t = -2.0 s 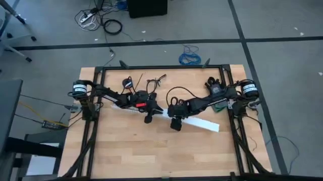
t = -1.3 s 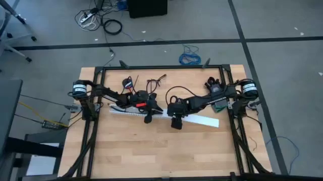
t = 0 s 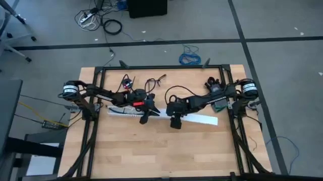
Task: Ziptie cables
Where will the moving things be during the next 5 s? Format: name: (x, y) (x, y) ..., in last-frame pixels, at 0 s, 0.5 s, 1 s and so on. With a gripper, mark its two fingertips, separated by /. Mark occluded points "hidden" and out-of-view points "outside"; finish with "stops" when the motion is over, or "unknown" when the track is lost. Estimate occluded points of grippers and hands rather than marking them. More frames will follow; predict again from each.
black cable bundle: (137, 112) (137, 112) (136, 113) (135, 116) (134, 118) stops
black zip tie: (129, 95) (128, 95) (128, 96) (126, 98) (125, 101) stops
left gripper: (159, 116)/(160, 112) (160, 116)/(161, 112) (160, 116)/(161, 113) (160, 116)/(161, 113) (159, 117)/(160, 114) (158, 118)/(160, 115) (151, 117)/(152, 114) stops

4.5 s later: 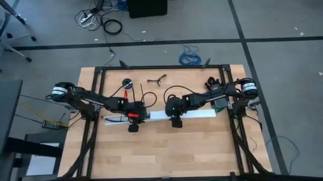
white slotted cable duct: (137, 118) (137, 118) (137, 118) (137, 118) (137, 118) (137, 118) (137, 118) (137, 121) (136, 123) stops
black cable bundle: (134, 120) (134, 119) (134, 119) (134, 119) (134, 119) (134, 119) (134, 119) (133, 122) (132, 126) stops
black zip tie: (124, 102) (124, 101) (124, 101) (124, 101) (124, 101) (125, 101) (125, 102) (122, 106) (121, 109) stops

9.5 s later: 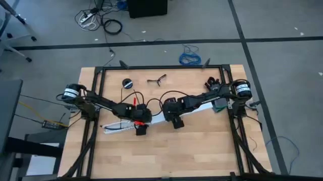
white duct cover: (182, 111) (182, 111) (182, 112) (183, 111) (184, 111) (186, 112) (188, 112) (190, 112) (190, 113) (189, 114) (188, 115)

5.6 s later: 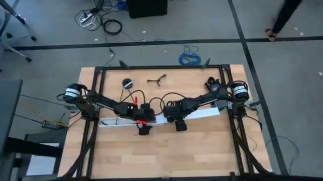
left gripper: (152, 127)/(152, 118) (154, 125)/(154, 118) (155, 125)/(155, 119) (155, 125)/(155, 119) (156, 125)/(156, 119) (156, 125)/(156, 119) (155, 125)/(155, 118) (156, 125)/(156, 119) (160, 125)/(160, 119) (158, 126)/(158, 118) (147, 121)/(147, 113)
right gripper: (169, 122)/(168, 114) (169, 122)/(168, 114) (167, 123)/(166, 115) (165, 123)/(164, 115) (164, 123)/(163, 115) (162, 122)/(162, 115) (162, 123)/(162, 116) stops

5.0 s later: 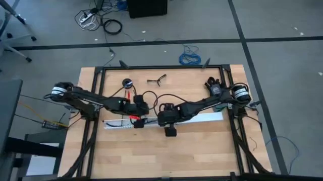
white duct cover: (191, 118) (191, 118) (191, 118) (190, 118) (190, 118) (189, 118) (189, 119) (189, 119) (186, 118) (183, 119) (183, 119)
left gripper: (147, 121)/(147, 113) (147, 122)/(147, 114) (146, 123)/(146, 115) (148, 124)/(148, 116) (149, 125)/(149, 116) (151, 125)/(151, 116) (153, 126)/(153, 117) stops

